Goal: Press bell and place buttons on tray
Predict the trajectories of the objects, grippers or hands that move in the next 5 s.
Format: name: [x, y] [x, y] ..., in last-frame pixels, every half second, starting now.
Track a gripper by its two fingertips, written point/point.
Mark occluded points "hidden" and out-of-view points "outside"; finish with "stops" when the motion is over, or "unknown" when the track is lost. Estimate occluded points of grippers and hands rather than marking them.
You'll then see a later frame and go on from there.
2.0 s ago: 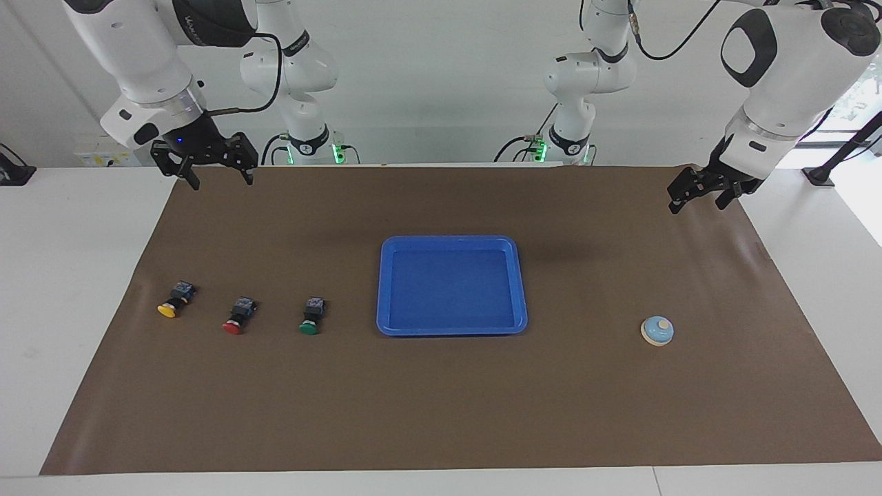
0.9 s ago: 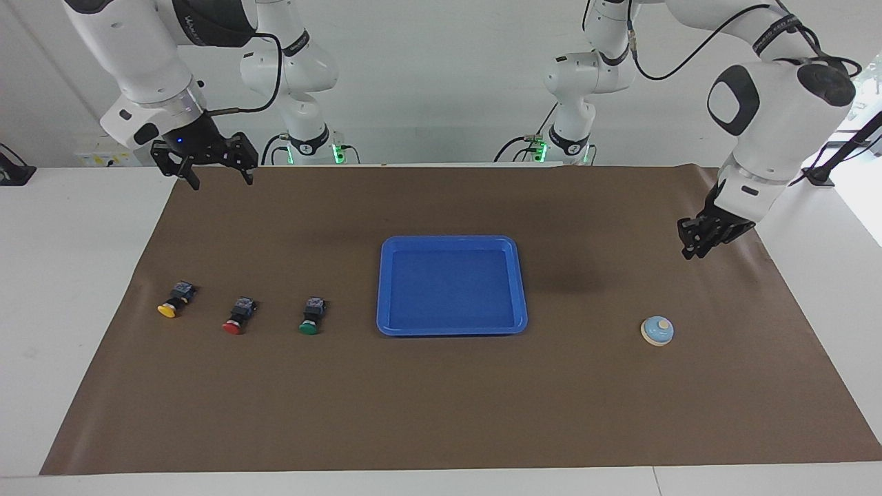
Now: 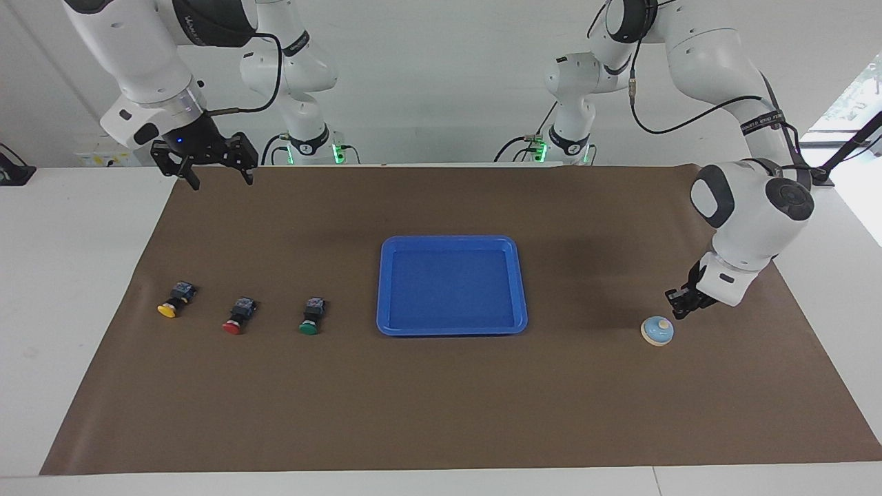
robot's left gripper: [684, 311]/[685, 311] [680, 316]/[681, 316] [669, 320]/[670, 320] [684, 306]/[684, 306] [705, 223]/[729, 219] [690, 200]/[734, 194] [681, 199]/[724, 192] stops
robot's right gripper: [198, 185]/[248, 180] [198, 185]/[248, 180] [198, 185]/[248, 180] [198, 185]/[248, 180] [198, 185]/[248, 180] [192, 185]/[242, 181] [197, 185]/[246, 181] [247, 227]/[292, 227] [286, 286]/[325, 289] [293, 312]/[330, 314] [305, 314]/[327, 316]

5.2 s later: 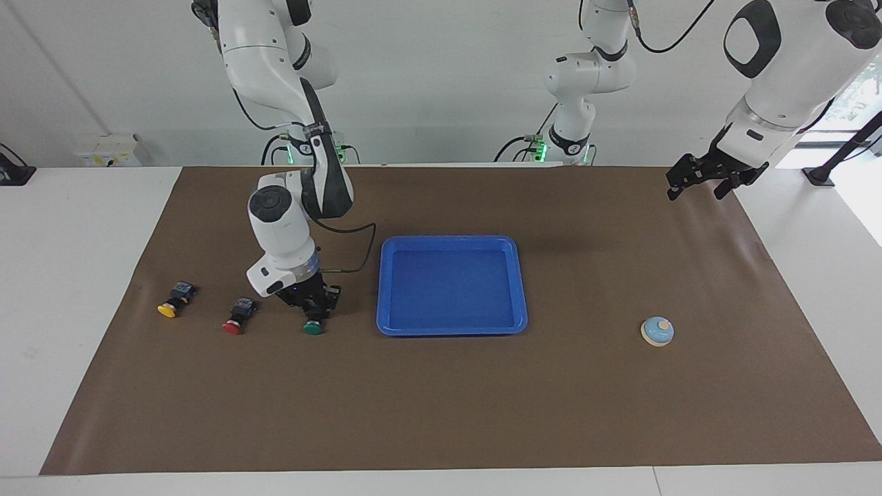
green push button: [314, 316] [338, 302] [390, 284] [403, 283] stops
red push button: [240, 316] [240, 316] [240, 316] [240, 316] [240, 316] [240, 316] [240, 316] [240, 316] [241, 316] [245, 316] [279, 302]
robot's right gripper: [310, 314]/[326, 315] [326, 301]/[343, 302] [386, 280]/[403, 280] [396, 284]/[411, 284] [399, 280]/[422, 282] [365, 267]/[403, 273] [266, 284]/[306, 292] [222, 299]/[260, 307] [225, 314]/[260, 323] [238, 318]/[253, 321] [258, 306]/[275, 309]

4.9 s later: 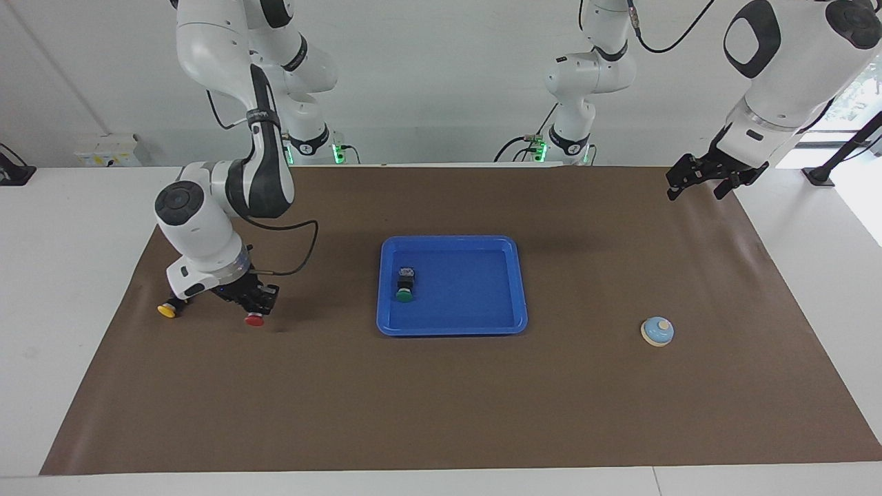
red push button: [258, 307] [361, 283] [429, 275] [444, 279] stops
robot's right gripper: [249, 309]/[265, 311] [347, 286]/[364, 289] [428, 272]/[444, 274] [435, 283]/[450, 285] [436, 275]/[456, 278] [381, 263]/[419, 275] [215, 277]/[255, 288] [154, 287]/[192, 297] [160, 291]/[194, 302] [168, 295]/[190, 303] [176, 296]/[190, 301]

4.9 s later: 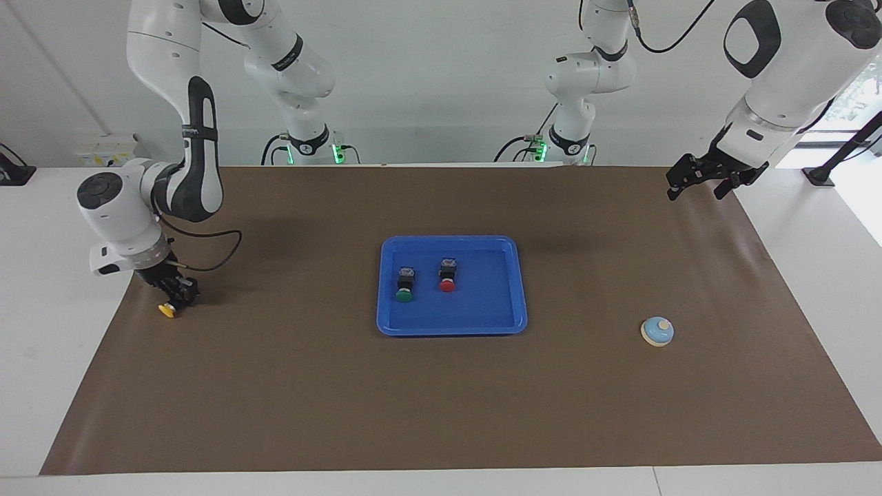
yellow push button: [176, 299] [209, 286] [324, 263] [430, 259] [481, 272] stops
robot's right gripper: [174, 297]/[188, 302] [201, 281]/[217, 286] [315, 260]/[332, 264] [428, 245]/[444, 249] [476, 269]/[492, 271] [477, 273]/[492, 274] [476, 268]/[499, 269] [413, 263]/[454, 269] [275, 251]/[322, 251] [201, 197]/[251, 195] [189, 173]/[239, 172]

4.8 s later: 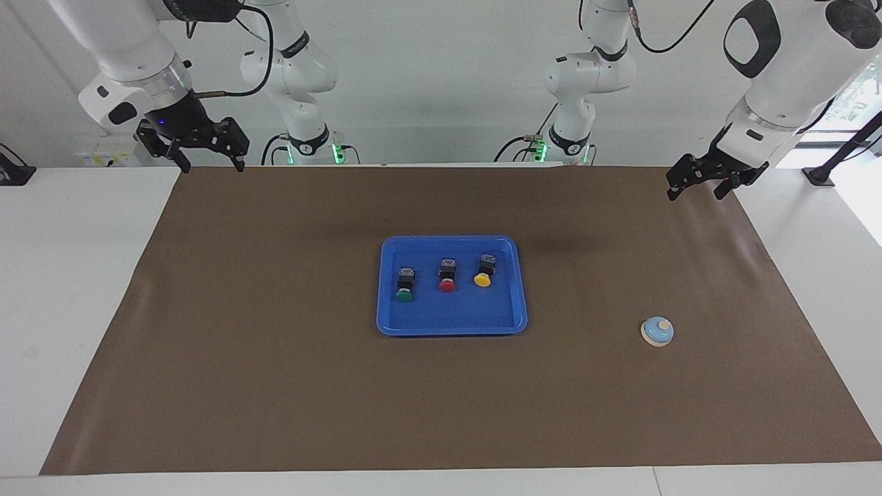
robot's left gripper: [677, 194]/[722, 191] [695, 225]/[706, 225] [691, 295]/[692, 295] [684, 317]/[685, 317] [679, 321]/[679, 321] [673, 323]/[673, 323] [675, 319]/[676, 319] [694, 255]/[708, 253] [684, 199]/[727, 194] [681, 202]/[723, 197] [675, 202]/[718, 197]

